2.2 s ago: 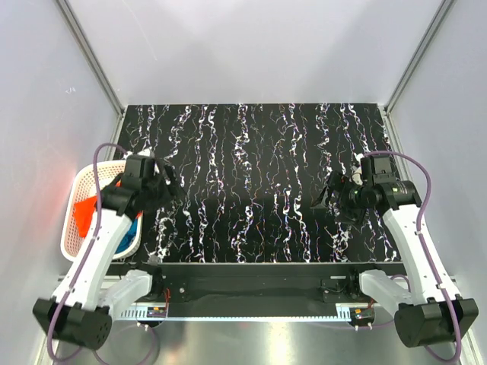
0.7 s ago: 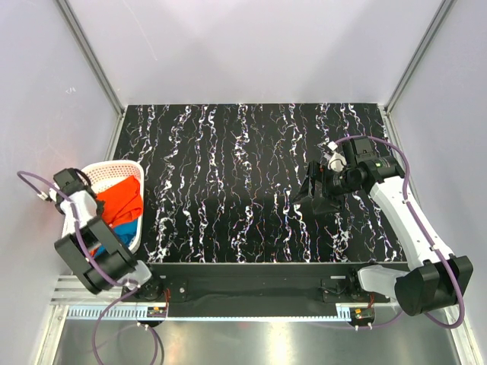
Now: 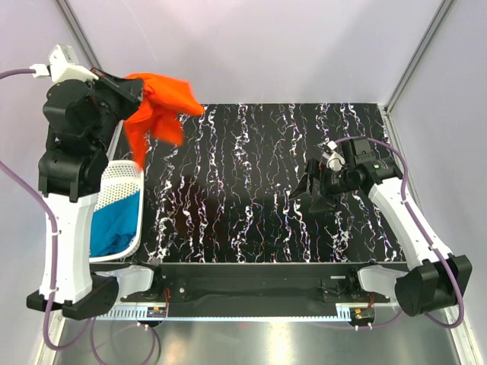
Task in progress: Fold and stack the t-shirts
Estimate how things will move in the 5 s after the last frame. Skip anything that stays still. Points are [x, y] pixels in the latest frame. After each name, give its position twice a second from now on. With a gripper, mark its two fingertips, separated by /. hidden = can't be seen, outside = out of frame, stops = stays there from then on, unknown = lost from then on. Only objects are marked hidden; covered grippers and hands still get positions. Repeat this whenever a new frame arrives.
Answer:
orange t-shirt: [156, 109] [217, 158] [242, 187] [246, 187] [245, 196] [244, 212] [262, 207] [276, 196] stops
robot's left gripper: [142, 80]/[142, 80] [222, 134]/[222, 134] [247, 147]/[247, 147] [250, 151]/[250, 151] [243, 161]/[243, 161] [200, 162]/[200, 162] [203, 182]/[219, 175] [202, 185]/[216, 182] [237, 168]/[246, 166] [238, 168]/[245, 167] [244, 165]/[245, 165]
robot's right gripper: [290, 199]/[309, 209] [291, 201]/[305, 210] [264, 207]/[278, 209] [255, 194]/[270, 192] [257, 196]/[257, 196] [264, 200]/[264, 200] [256, 133]/[266, 138] [280, 178]/[298, 182] [283, 212]/[295, 217] [280, 214]/[291, 219] [277, 216]/[287, 221]

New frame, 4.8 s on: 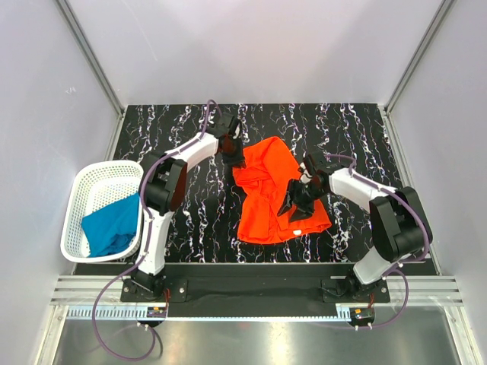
orange t-shirt: [276, 195] [276, 195] [276, 194] [285, 184] [300, 164] [277, 166] [270, 189] [264, 176] [261, 171] stops
robot's left gripper: [243, 167]/[245, 166] [246, 164]/[246, 164] [246, 156]/[246, 156] [231, 134]/[231, 134] [196, 113]/[196, 113] [143, 112]/[143, 112] [179, 116]/[179, 116] [188, 142]/[188, 142] [168, 142]/[187, 137] [173, 193]/[180, 189] [166, 195]/[172, 189]
robot's right gripper: [279, 215]/[289, 220] [278, 218]/[291, 224] [285, 220]/[285, 220] [316, 168]/[316, 168] [383, 119]/[383, 119] [440, 125]/[440, 125] [332, 98]/[332, 98] [315, 119]/[315, 119] [314, 109]/[336, 114] [306, 182]/[324, 193] [299, 222]/[312, 235]

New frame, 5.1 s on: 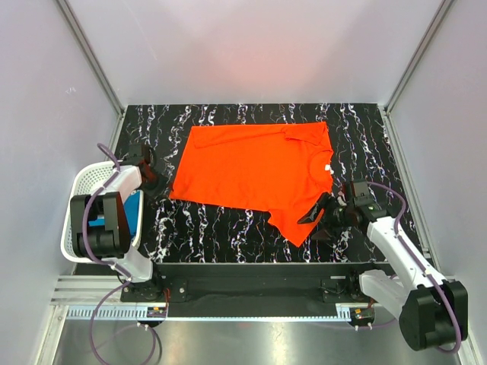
orange t-shirt: [261, 171] [261, 171] [261, 171] [261, 171] [261, 171] [261, 171] [261, 171] [261, 172] [262, 173] [262, 162] [269, 140]
robot's left gripper: [167, 196]/[172, 190] [168, 197]/[173, 189] [161, 197]/[168, 189] [167, 195]/[174, 190] [168, 201]/[176, 195] [170, 198]/[175, 195] [174, 193]/[174, 193] [177, 199]/[177, 199] [178, 200]/[178, 200] [175, 196]/[175, 196] [178, 123]/[178, 123]
robot's right gripper: [299, 222]/[312, 236] [297, 221]/[310, 235] [297, 221]/[309, 235] [296, 219]/[309, 234] [296, 219]/[309, 234] [297, 222]/[310, 236] [296, 236]/[306, 246] [298, 239]/[306, 247] [300, 241]/[302, 243] [309, 212]/[309, 212] [362, 107]/[362, 107]

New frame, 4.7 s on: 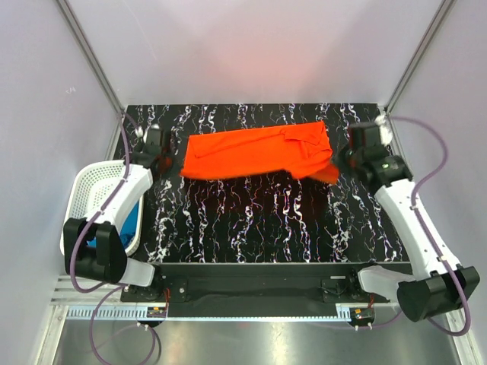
orange t-shirt: [262, 153] [268, 152] [266, 178] [264, 204] [265, 200] [265, 195] [265, 193] [265, 197] [264, 200] stops
robot's left gripper: [177, 171]/[177, 171] [160, 93]/[160, 93] [119, 88]/[119, 88] [180, 115]/[180, 115] [198, 139]/[198, 139] [194, 133]/[194, 133] [193, 152]/[193, 152] [188, 161]/[188, 161] [188, 164]/[188, 164] [187, 173]/[187, 173] [187, 173]/[187, 173]
robot's right gripper: [332, 160]/[332, 160] [407, 82]/[407, 82] [470, 104]/[470, 104] [368, 103]/[368, 103] [332, 125]/[332, 125] [326, 123]/[326, 123] [322, 142]/[322, 142] [325, 163]/[325, 163] [327, 170]/[327, 170] [328, 174]/[328, 174] [328, 179]/[328, 179]

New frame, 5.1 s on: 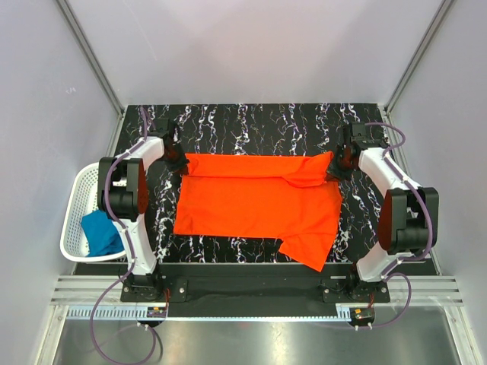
robot's left gripper: [187, 173]/[187, 173] [185, 174]/[188, 173] [186, 155]/[190, 153] [191, 166]/[194, 164] [191, 165]/[195, 163] [186, 162]/[193, 158] [186, 165]/[192, 162] [195, 172]/[200, 169] stops
robot's right gripper: [328, 179]/[328, 179] [326, 194]/[335, 200] [331, 153]/[344, 161] [330, 161]/[334, 164] [337, 160]/[338, 161] [335, 157]/[350, 168] [319, 191]/[325, 198] [316, 192]/[322, 199] [317, 193]/[317, 193] [316, 201]/[316, 201] [316, 206]/[316, 206]

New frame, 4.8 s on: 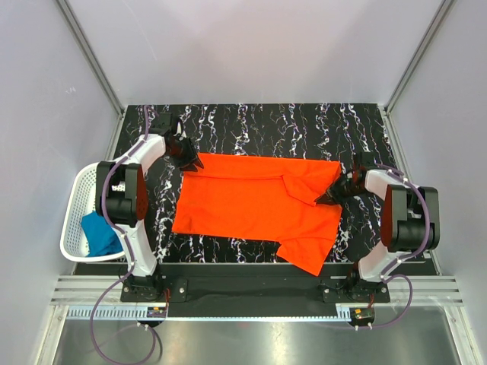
orange t-shirt: [264, 204] [266, 205] [267, 205] [267, 200] [272, 189] [275, 184] stops
robot's left gripper: [197, 170]/[202, 167] [197, 173]/[203, 170] [199, 163]/[204, 160] [199, 170]/[204, 167] [197, 159]/[204, 153] [205, 180]/[212, 177] [191, 219]/[199, 214] [186, 222]/[194, 216] [190, 216]/[192, 214] [190, 211]/[190, 211] [192, 210]/[192, 210]
robot's right gripper: [316, 201]/[316, 201] [318, 206]/[321, 209] [332, 171]/[340, 177] [330, 172]/[333, 174] [327, 143]/[336, 149] [336, 147]/[356, 159] [319, 208]/[335, 219] [318, 208]/[334, 219] [317, 210]/[333, 222] [322, 227]/[334, 236] [330, 228]/[339, 237]

